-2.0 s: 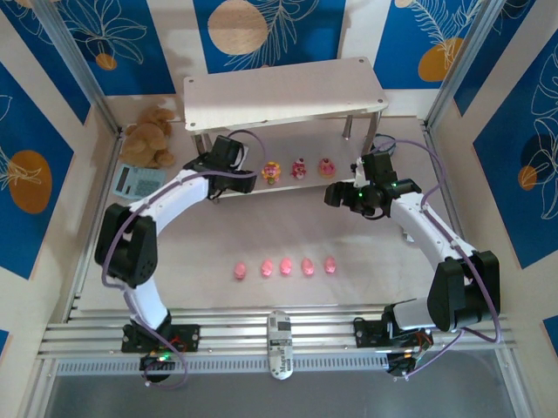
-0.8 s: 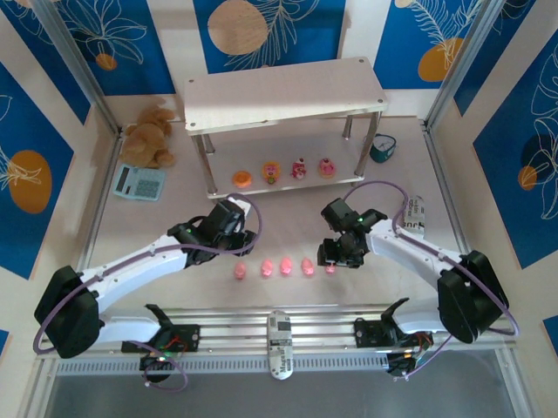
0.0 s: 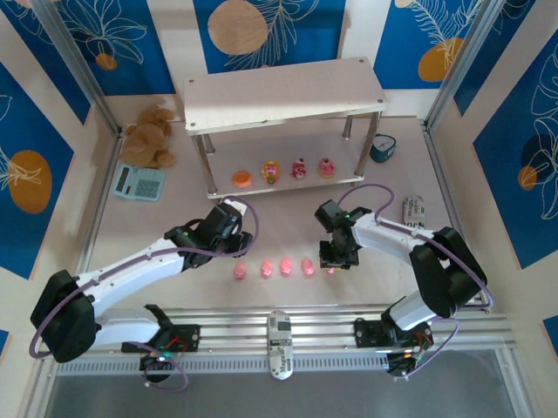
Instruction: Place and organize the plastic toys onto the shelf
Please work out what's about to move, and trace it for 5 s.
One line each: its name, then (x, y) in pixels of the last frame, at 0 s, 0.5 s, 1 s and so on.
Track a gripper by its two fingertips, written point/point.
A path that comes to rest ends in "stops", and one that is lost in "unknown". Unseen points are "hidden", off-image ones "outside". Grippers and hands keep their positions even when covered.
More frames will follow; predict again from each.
pink toy pig: (330, 266) hidden hidden hidden hidden (297, 94) stops
robot's left gripper: (225, 229)/(245, 237) (220, 219)/(241, 227) (219, 202)/(241, 209) (218, 201)/(240, 208) (215, 200)/(237, 207) (214, 201)/(236, 207) (211, 202)/(233, 208) (211, 230)/(231, 236) (209, 234)/(230, 240) stops
robot's right gripper: (327, 266)/(335, 267) (318, 213)/(326, 213) (311, 120)/(319, 118) (304, 104)/(313, 102) (294, 103)/(309, 99) (290, 102)/(311, 97) (312, 93)/(338, 88) (318, 209)/(338, 205) (303, 268)/(323, 264) (304, 269)/(320, 267) (304, 268)/(316, 266)

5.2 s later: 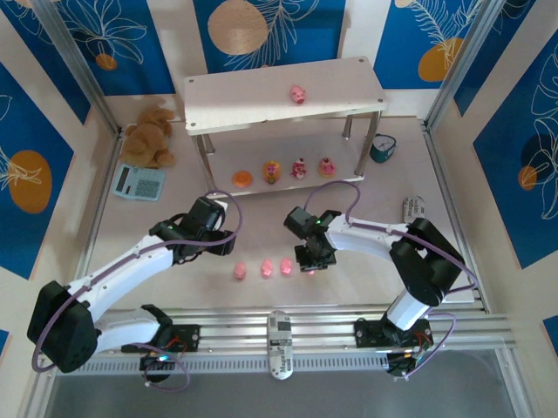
pink toy pig: (310, 267) hidden (330, 96) hidden hidden hidden hidden hidden hidden hidden hidden
robot's left gripper: (208, 234)/(229, 240) (209, 226)/(230, 233) (212, 217)/(233, 224) (209, 216)/(230, 223) stops
robot's right gripper: (307, 268)/(314, 267) (314, 204)/(321, 203) (329, 104)/(336, 103) (322, 95)/(330, 94) (323, 96)/(333, 95) (319, 95)/(333, 93) (316, 94)/(334, 91) (323, 88)/(342, 90) (320, 83)/(338, 85) (317, 85)/(336, 88) (314, 89)/(332, 91)

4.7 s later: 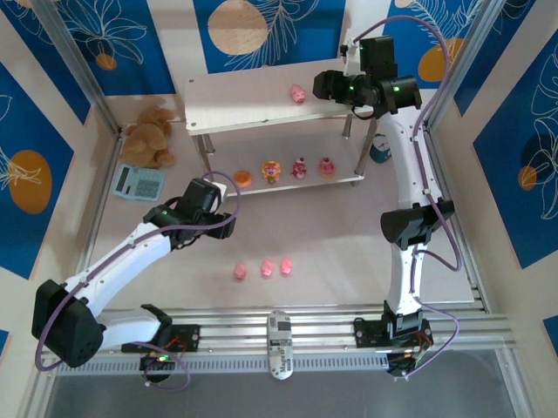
robot's right gripper: (316, 87)/(334, 89) (313, 89)/(331, 91) (309, 93)/(327, 95) (312, 97)/(331, 98) (314, 87)/(331, 86) (310, 96)/(330, 94) (312, 94)/(329, 92) (318, 91)/(324, 90) (320, 92)/(324, 91) (320, 97)/(324, 96) (315, 99)/(327, 98)

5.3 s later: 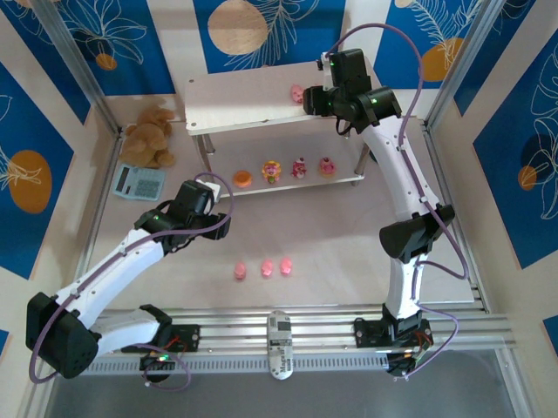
pink toy pig: (240, 271) (240, 271) hidden hidden hidden hidden hidden hidden (262, 156) (269, 103) (271, 93)
robot's left gripper: (201, 215)/(223, 221) (201, 215)/(223, 221) (210, 243)/(230, 250) (221, 262)/(242, 268) (227, 269)/(243, 273) (232, 264)/(246, 268) (230, 266)/(243, 270) (235, 267)/(238, 268) (259, 161)/(263, 163) (265, 105)/(270, 107) (268, 98)/(272, 99)
robot's right gripper: (311, 100)/(329, 97) (330, 101)/(350, 101) (351, 157)/(371, 157) (329, 204)/(348, 203) (330, 199)/(350, 199) (331, 198)/(350, 199) (333, 199)/(352, 199) (336, 198)/(355, 199) (337, 195)/(356, 196) (334, 185)/(353, 185) (335, 180)/(353, 181)

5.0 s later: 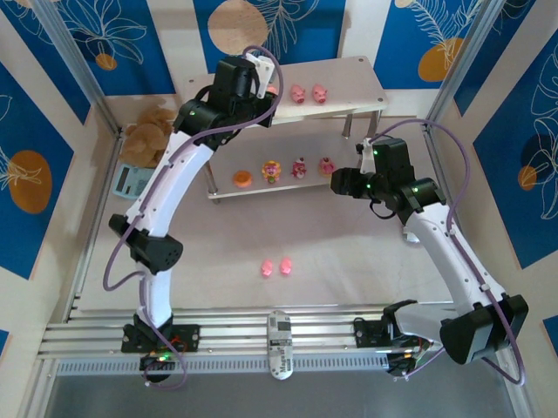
robot's left gripper: (267, 97)/(272, 99) (274, 99)/(279, 100) (273, 98)/(284, 101) (270, 96)/(288, 101) (267, 89)/(282, 93) (255, 85)/(269, 89) (236, 91)/(251, 94) (244, 98)/(260, 102) (245, 99)/(262, 103) (235, 104)/(254, 109) (231, 107)/(250, 112)
robot's right gripper: (335, 180)/(353, 181) (337, 176)/(354, 177) (338, 176)/(356, 178) (339, 176)/(356, 178) (339, 176)/(357, 177) (343, 170)/(358, 171) (315, 129)/(331, 126) (279, 104)/(294, 103) (263, 98)/(282, 99) (267, 89)/(288, 92) (266, 89)/(287, 92)

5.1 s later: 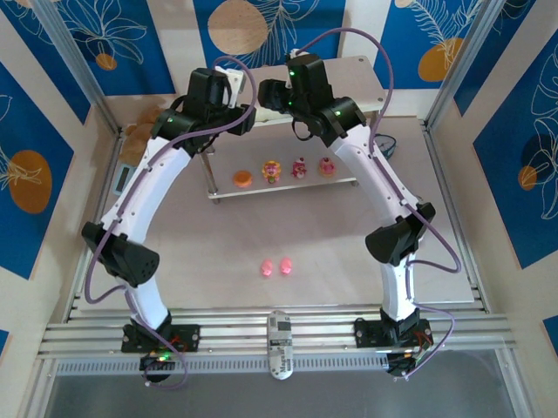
robot's left gripper: (229, 107)/(248, 112) (221, 108)/(242, 113) (220, 108)/(240, 113) (219, 108)/(239, 113) (222, 108)/(241, 113) (236, 100)/(254, 104) (247, 97)/(264, 101) (255, 96)/(272, 99) (244, 100)/(264, 104) (210, 136)/(231, 140) (203, 145)/(225, 149)
robot's right gripper: (266, 90)/(287, 92) (267, 86)/(288, 89) (263, 86)/(284, 89) (256, 86)/(277, 88) (253, 82)/(273, 83) (337, 62)/(360, 66) (349, 85)/(370, 90) (362, 86)/(383, 92) (366, 99)/(387, 104) (347, 95)/(351, 95) (330, 101)/(331, 101)

